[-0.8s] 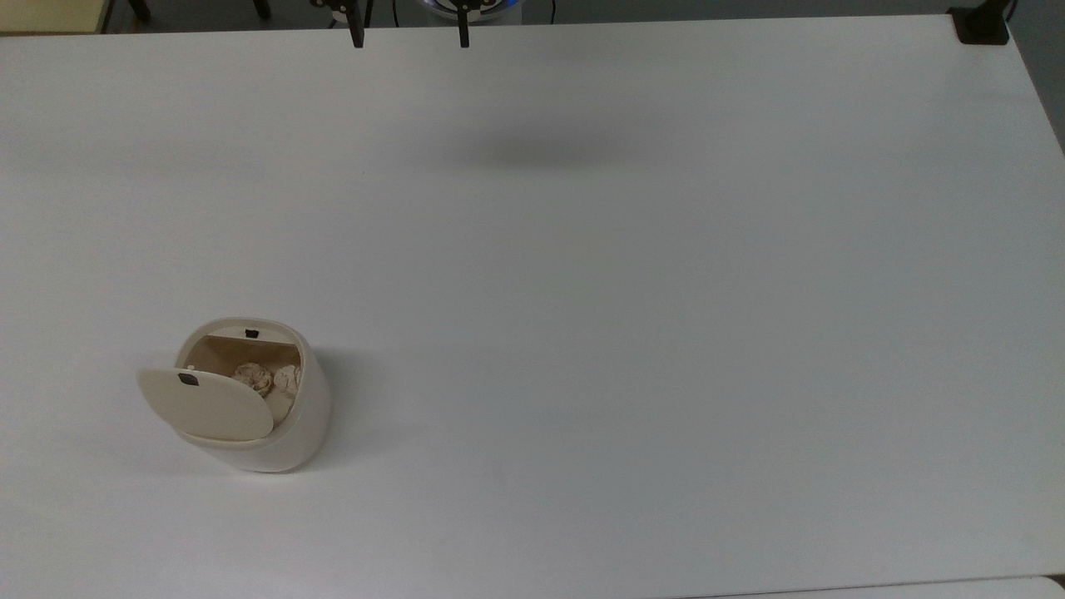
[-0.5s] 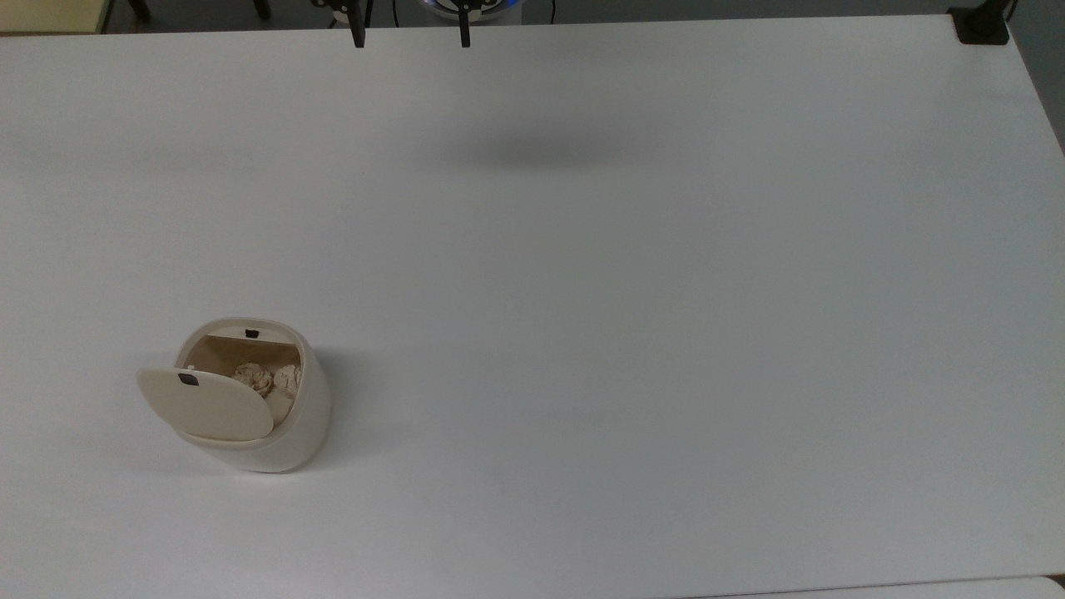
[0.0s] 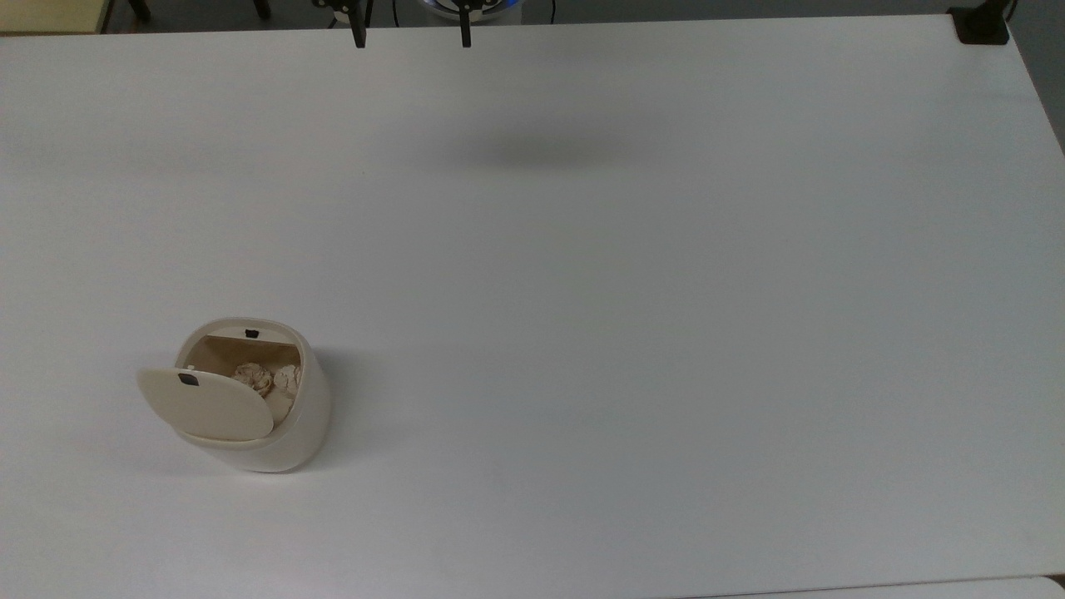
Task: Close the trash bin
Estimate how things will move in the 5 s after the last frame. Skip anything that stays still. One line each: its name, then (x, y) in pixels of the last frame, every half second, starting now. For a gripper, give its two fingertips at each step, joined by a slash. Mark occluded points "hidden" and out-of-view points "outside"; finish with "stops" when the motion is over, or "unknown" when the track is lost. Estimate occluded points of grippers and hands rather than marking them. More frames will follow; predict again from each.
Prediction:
gripper: (366, 46)/(461, 45) (366, 46)/(461, 45) (357, 61)/(452, 55) (327, 132)/(402, 132) (313, 232)/(316, 233) (233, 297)/(234, 297) (197, 354)/(198, 354) (185, 394)/(185, 394) (168, 395)/(169, 396) (164, 388)/(164, 388) (170, 386)/(170, 387)

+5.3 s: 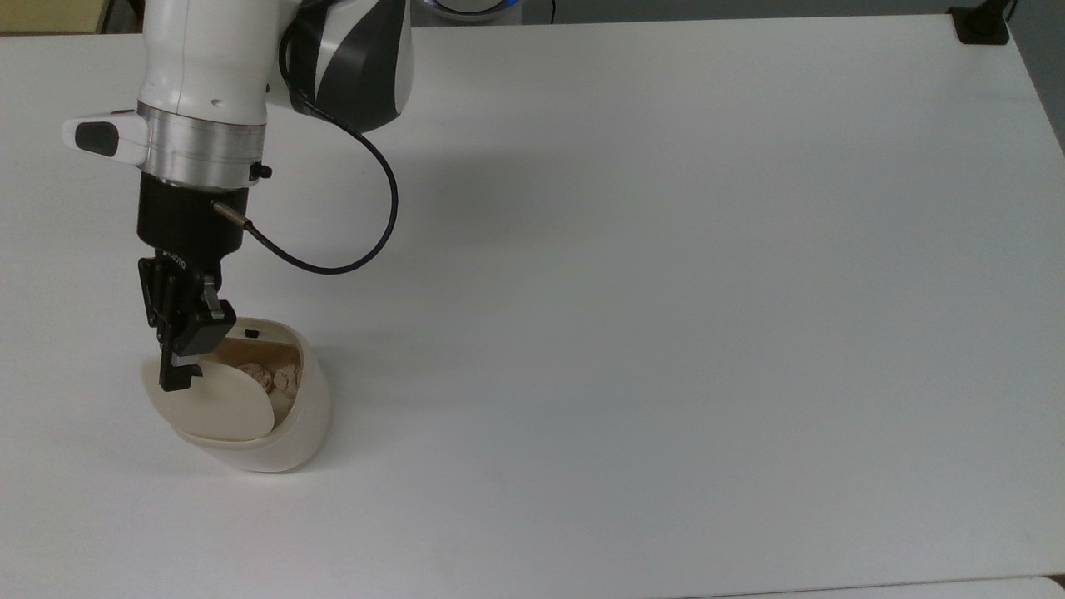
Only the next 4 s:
beige trash bin lid: (210, 399) (222, 385) (231, 380) stops
gripper: (175, 387)/(175, 387) (216, 355)/(216, 355) (229, 348)/(229, 348) (241, 352)/(242, 353) (243, 353)/(244, 353) (256, 340)/(257, 341) (324, 196)/(340, 203) (379, 48)/(461, 73) (383, 47)/(476, 56)

